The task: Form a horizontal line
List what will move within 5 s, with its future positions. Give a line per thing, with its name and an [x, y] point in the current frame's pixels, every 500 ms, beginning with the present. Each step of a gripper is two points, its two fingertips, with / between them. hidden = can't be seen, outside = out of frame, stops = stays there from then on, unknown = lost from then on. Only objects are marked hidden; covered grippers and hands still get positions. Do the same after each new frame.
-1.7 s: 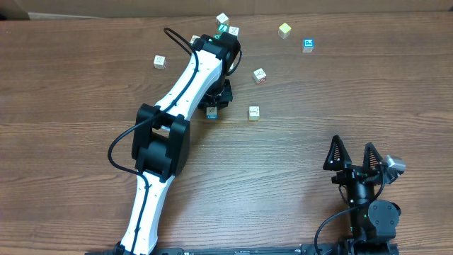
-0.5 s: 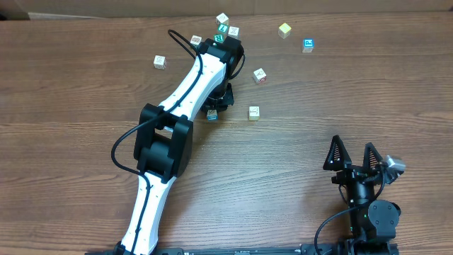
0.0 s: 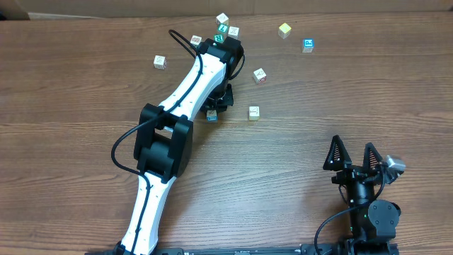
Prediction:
white block with yellow side: [254, 113] [254, 113] [254, 113] [254, 113] [254, 113] [254, 113] [254, 113] [252, 113] [245, 113] [238, 114] [236, 114]
robot's left gripper: [207, 112]/[214, 112] [207, 114]/[216, 114] [207, 115]/[215, 115] [204, 114]/[219, 113] [225, 82]/[239, 80] [251, 106]/[263, 105] [247, 110]/[259, 110] [250, 109]/[255, 109] [241, 109]/[246, 109] [233, 110]/[241, 110] [231, 100]/[245, 100]

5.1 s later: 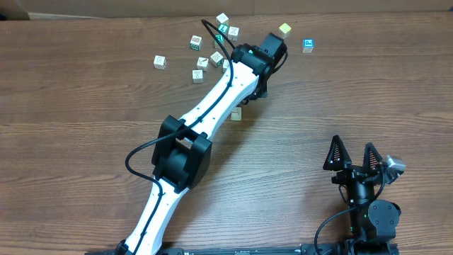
white block with yellow side: [236, 114] [236, 114] [236, 114] hidden hidden hidden hidden [220, 113] stops
robot's left gripper: [238, 93]/[243, 93] [252, 104]/[252, 104] [247, 111]/[247, 111] [241, 115]/[241, 115] [233, 115]/[233, 115] [232, 117]/[232, 117] [234, 112]/[235, 112] [230, 113]/[232, 113] [230, 107]/[233, 106] [211, 90]/[212, 90] [211, 102]/[212, 101]

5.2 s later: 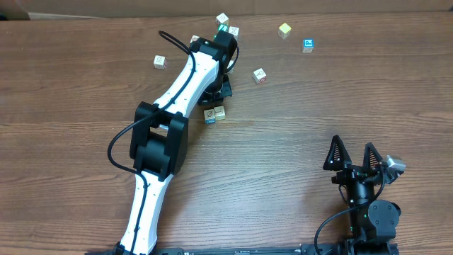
robot's left gripper: [211, 103]/[212, 103] [213, 105]/[215, 105] [215, 107]/[219, 107] [204, 94]/[208, 94] [191, 113]/[191, 113] [198, 122]/[198, 122] [200, 122]/[200, 122] [201, 122]/[201, 122] [203, 120]/[203, 120] [195, 116]/[195, 116] [148, 73]/[148, 73]

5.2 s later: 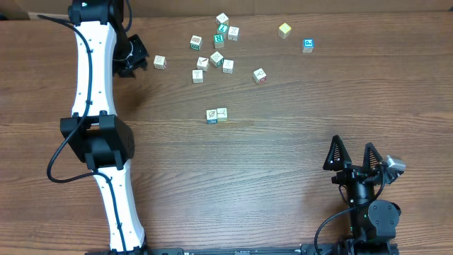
white block with red side: [260, 76] [260, 76] [260, 76] [260, 76] [260, 76] [260, 76] [260, 76] [260, 76] [261, 77] [266, 83] [253, 98]
robot's left gripper: [134, 77]/[145, 70] [122, 83]/[151, 65] stops
robot's right gripper: [337, 137]/[367, 143] [338, 137]/[368, 143] [342, 133]/[375, 136] [363, 58]/[409, 65] [310, 9]/[344, 15] [281, 28]/[295, 29] [255, 64]/[274, 60] [255, 71]/[271, 67] [257, 74]/[267, 72] [264, 83]/[272, 82] [250, 92]/[259, 92]

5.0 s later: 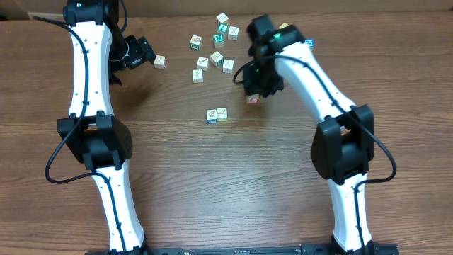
white block with red side: [253, 98] [246, 108] [241, 114] [241, 114] [241, 114] [241, 114] [239, 114] [235, 114] stops
robot's right gripper: [250, 92]/[259, 92] [239, 110]/[247, 109] [237, 108]/[248, 107] [247, 100]/[257, 99] [261, 107]/[261, 107] [257, 114]/[257, 114] [249, 116]/[249, 116] [243, 115]/[243, 115] [242, 115]/[242, 115] [244, 111]/[245, 111] [242, 111]/[243, 111]

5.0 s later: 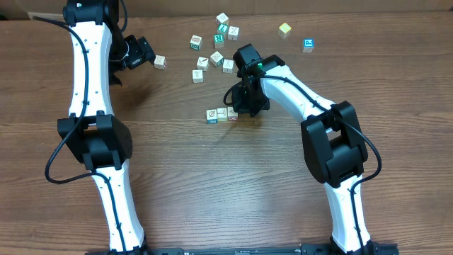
robot's right gripper: [242, 111]/[243, 111] [241, 111]/[241, 111] [245, 106]/[246, 106] [241, 75]/[248, 74] [219, 47]/[252, 45] [222, 59]/[245, 58] [218, 61]/[250, 59] [218, 61]/[250, 59] [218, 61]/[250, 59] [225, 63]/[225, 63] [228, 87]/[228, 87]

